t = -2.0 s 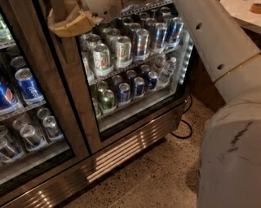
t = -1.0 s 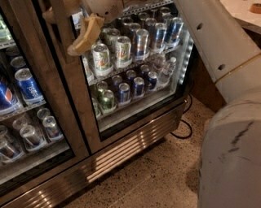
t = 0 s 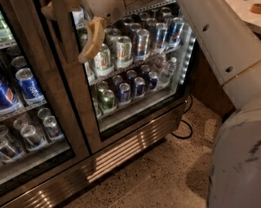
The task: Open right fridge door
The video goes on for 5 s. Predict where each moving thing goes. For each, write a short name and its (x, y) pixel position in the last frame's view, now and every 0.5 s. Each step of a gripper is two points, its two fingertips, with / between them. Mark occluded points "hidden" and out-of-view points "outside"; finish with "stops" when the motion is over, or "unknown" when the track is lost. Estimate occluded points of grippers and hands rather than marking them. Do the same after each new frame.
robot gripper: (80, 60)/(42, 11) (77, 62)/(41, 10) (75, 64)/(39, 8) (68, 61)/(39, 8) (54, 48)/(38, 9) (48, 31)/(40, 14) (45, 22)/(44, 16) (47, 22)/(45, 17) (48, 22)/(47, 17) (49, 23)/(48, 17) (50, 23)/(49, 18)

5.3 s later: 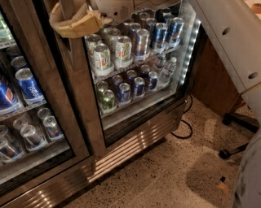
robot gripper: (51, 24)/(50, 18) (51, 24)/(50, 19) (52, 24)/(51, 19) (53, 25)/(52, 19) (54, 25)/(53, 20) (54, 25)/(53, 20) (57, 26)/(56, 20) (57, 26)/(56, 21) (57, 26)/(56, 21) (60, 27)/(59, 22) (60, 28)/(60, 22)

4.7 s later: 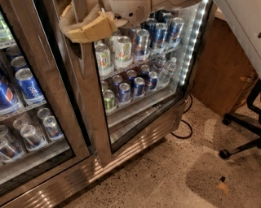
robot gripper: (60, 28)/(60, 22) (61, 28)/(60, 22) (62, 29)/(62, 23) (64, 30)/(64, 25) (66, 31)/(65, 25) (67, 30)/(66, 25) (68, 31)/(67, 25) (70, 37)/(66, 26) (73, 42)/(65, 26) (80, 52)/(68, 21) (96, 69)/(78, 5)

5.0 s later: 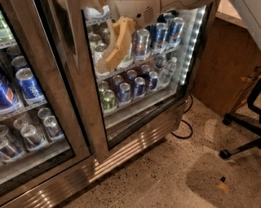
steel-framed glass fridge door: (133, 63) (135, 65) (135, 65) (136, 65) (137, 66) (137, 67) (137, 66) (138, 67) (139, 67) stops
robot gripper: (96, 69)/(78, 5) (94, 70)/(82, 1) (93, 70)/(84, 0) (92, 73)/(84, 0) (97, 68)/(89, 0) (100, 63)/(93, 0) (96, 64)/(90, 0) (99, 68)/(93, 0) (101, 71)/(96, 0) (104, 72)/(99, 0) (106, 73)/(102, 0)

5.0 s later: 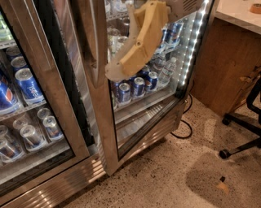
steel-framed glass fridge door: (140, 68) (143, 70) (146, 71) (145, 71) (146, 71) (148, 72) (149, 72) (151, 73) (152, 73) stops
robot gripper: (106, 73)/(102, 0) (114, 78)/(111, 0) (123, 84)/(122, 0) (119, 78)/(118, 0) (121, 76)/(121, 0) (125, 77)/(126, 0) (129, 76)/(133, 0) (133, 75)/(139, 0) outside outside outside

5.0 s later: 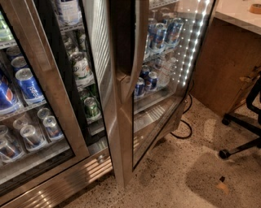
robot gripper: outside outside outside outside (255, 188)/(225, 4) (252, 194)/(235, 66) (254, 180)/(240, 74) (259, 158)/(242, 56) (259, 118)/(252, 22) (256, 104)/(249, 16) (242, 98)/(232, 17)

